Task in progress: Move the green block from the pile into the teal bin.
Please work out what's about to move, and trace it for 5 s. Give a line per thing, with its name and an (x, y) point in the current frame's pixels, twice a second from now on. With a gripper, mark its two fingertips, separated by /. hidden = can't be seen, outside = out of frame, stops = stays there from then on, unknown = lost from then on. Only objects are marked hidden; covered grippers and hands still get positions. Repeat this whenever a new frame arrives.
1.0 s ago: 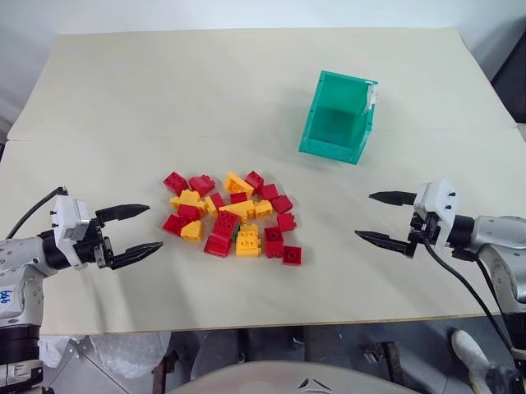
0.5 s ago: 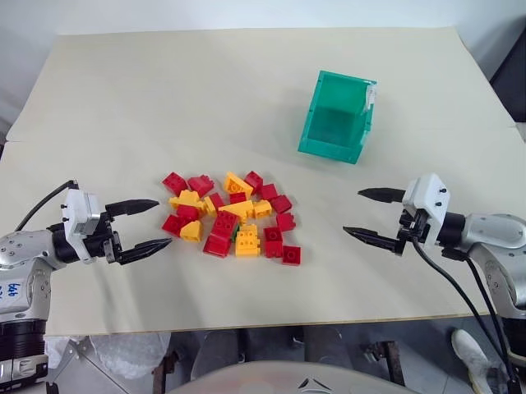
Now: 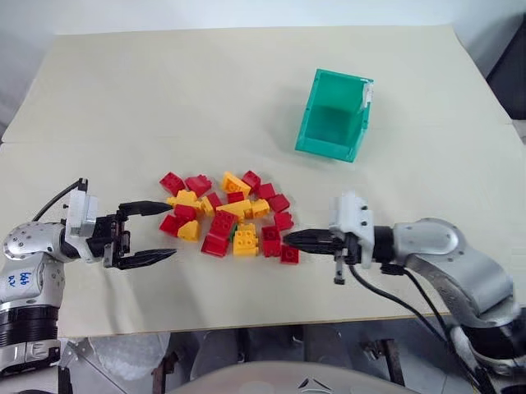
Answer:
green block: (224, 229) hidden (220, 227) (220, 227) (219, 227) (220, 227) (219, 227) (210, 237) (205, 218) (261, 158) (327, 104)
small red block: (225, 218) (224, 217) hidden (214, 134) (212, 135) (214, 134) (212, 135) (209, 135) stops
red studded block: (220, 228) (219, 226) (205, 176) (205, 178) (203, 179) (204, 178) (202, 178) (200, 179) (199, 172) (199, 172) hidden
red square block: (215, 245) (214, 243) (212, 244) (212, 245) (211, 245) (212, 244) (210, 245) (204, 258) (193, 250) stops
yellow sloped block: (235, 184) (234, 182) (225, 177) (226, 176) (225, 176) (226, 176) (224, 176) stops
left gripper: (173, 207)/(177, 250) (173, 216)/(176, 261) (167, 212)/(172, 257) (173, 204)/(178, 250) (171, 208)/(177, 251) (166, 212)/(173, 256) (166, 229)/(171, 275) (168, 229)/(174, 276) (168, 222)/(176, 268) (196, 195)/(206, 240) (231, 131)/(253, 165)
right gripper: (283, 238)/(284, 241) (213, 237)/(215, 240) (211, 203)/(214, 206) (271, 189)/(273, 192) (349, 189)/(339, 229) (266, 189)/(259, 232) (220, 213)/(222, 245) (210, 225)/(210, 250) (202, 210)/(201, 229) (264, 149)/(255, 172) (330, 97)/(321, 113)

